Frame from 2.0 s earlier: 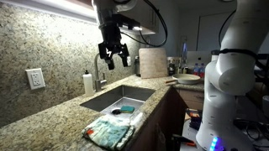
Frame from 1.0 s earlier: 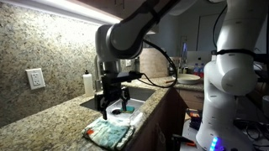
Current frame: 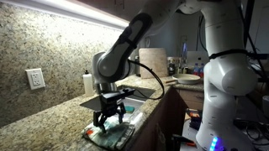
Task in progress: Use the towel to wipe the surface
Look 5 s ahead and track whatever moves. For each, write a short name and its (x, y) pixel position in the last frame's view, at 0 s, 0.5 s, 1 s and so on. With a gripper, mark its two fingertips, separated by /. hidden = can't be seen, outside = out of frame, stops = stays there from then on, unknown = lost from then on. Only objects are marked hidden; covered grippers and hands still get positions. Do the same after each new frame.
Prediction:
teal and white patterned towel: (108, 133) (101, 139) (93, 146) hidden hidden (82, 146) (97, 137) (96, 138) (95, 138) (79, 142) (58, 146)
gripper: (121, 124)/(105, 133) (114, 133)/(105, 139) (101, 149)/outside outside outside outside (108, 135)/(105, 137) (122, 120)/(120, 121) (111, 128)/(108, 129) (83, 149)/outside outside

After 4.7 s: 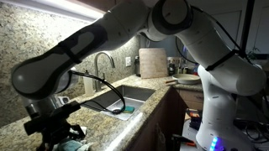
teal and white patterned towel: (70, 145) (52, 147) (51, 144) (64, 134) (82, 121) (88, 118) (80, 124) (60, 135) (49, 141) (40, 143) (33, 143)
gripper: outside outside outside (67, 137)/(64, 138) (86, 121)/(84, 122) (96, 117)/(94, 118) (84, 124)/(82, 125) (59, 140)/(56, 141) (56, 143)/(53, 145) (44, 148)/(41, 149) (35, 149)/(31, 149)

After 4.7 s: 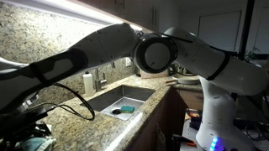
teal and white patterned towel: (33, 144) (36, 139) (54, 124) (67, 115) (69, 113) (56, 124) (38, 137) (32, 141) (42, 136) (63, 121) (72, 118)
gripper: (36, 149)/outside (40, 142)/(36, 143) (59, 123)/(57, 124) (72, 114)/(70, 115) (75, 113)/(73, 114) (60, 124)/(58, 125) (43, 139)/(40, 140) (30, 149)/outside (47, 139)/(44, 141) (68, 122)/(66, 123) (79, 117)/(74, 119)

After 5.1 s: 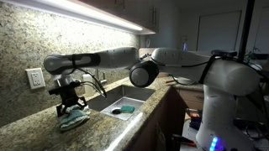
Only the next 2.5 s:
gripper: (82, 116)/(74, 120) (91, 107)/(76, 117) (93, 107)/(76, 121) (87, 109)/(66, 126) (75, 106)/(47, 128) (54, 97)/(6, 122)

